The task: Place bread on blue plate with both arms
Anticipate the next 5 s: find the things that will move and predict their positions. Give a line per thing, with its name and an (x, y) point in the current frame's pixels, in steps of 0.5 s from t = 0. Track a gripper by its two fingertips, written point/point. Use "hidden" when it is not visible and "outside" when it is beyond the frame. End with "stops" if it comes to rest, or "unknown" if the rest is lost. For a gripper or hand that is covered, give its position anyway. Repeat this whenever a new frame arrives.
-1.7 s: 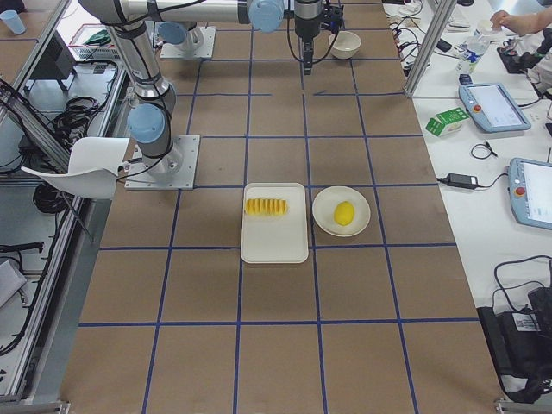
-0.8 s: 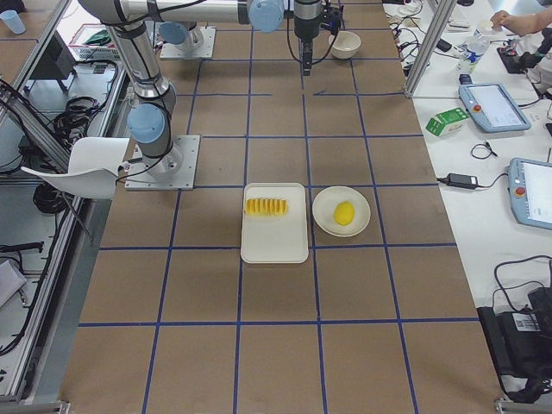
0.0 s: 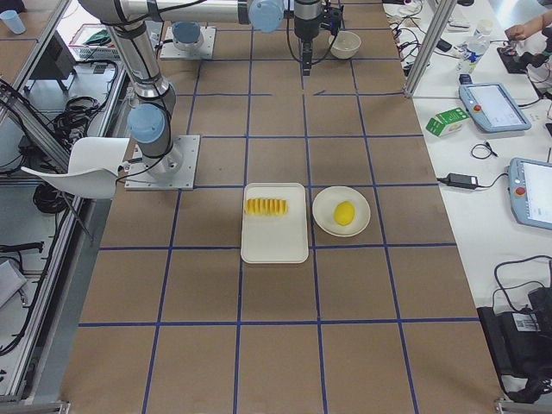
robot's left gripper: outside outside outside outside outside outside outside outside outside outside (292, 39)/(292, 39)

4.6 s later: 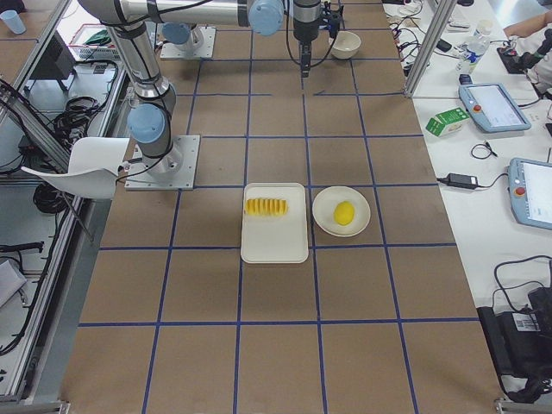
ridged yellow bread: (266, 207) (266, 207) (266, 207) (266, 207) (266, 207) (266, 207) (266, 207) (266, 207) (269, 193) (274, 175) (281, 148)
robot's left gripper: outside (291, 48)/(291, 48) (288, 71)/(288, 71) (286, 71)/(290, 73) (286, 43)/(296, 52) outside/(286, 6) outside outside stops
robot's right gripper: (305, 58)/(305, 76) (304, 62)/(305, 80) (305, 70)/(305, 87) (300, 101)/(300, 120) (291, 138)/(288, 159) (277, 176)/(274, 197) (275, 190)/(273, 211) (271, 196)/(270, 216) (270, 199)/(269, 215) (275, 196)/(274, 199) (286, 146)/(287, 148)

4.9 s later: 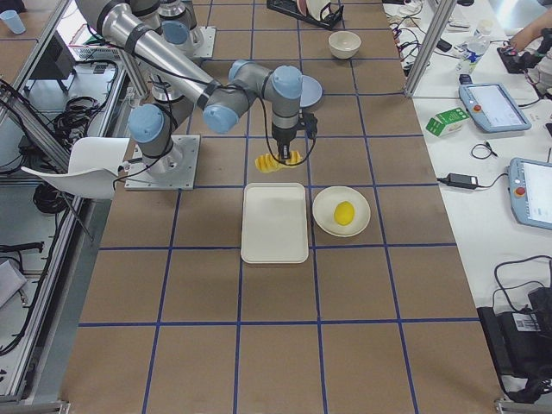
ridged yellow bread: (278, 161) (291, 112) (295, 95) (299, 83) (300, 78) (298, 85) stops
robot's right gripper: (282, 159)/(282, 162) (295, 109)/(295, 111) (300, 83)/(300, 85) (304, 72)/(304, 73) (303, 77)/(303, 78) (300, 82)/(301, 86) (308, 71)/(312, 85) (311, 70)/(314, 86) (311, 63)/(313, 80) (304, 62)/(307, 79) (304, 59)/(308, 76)

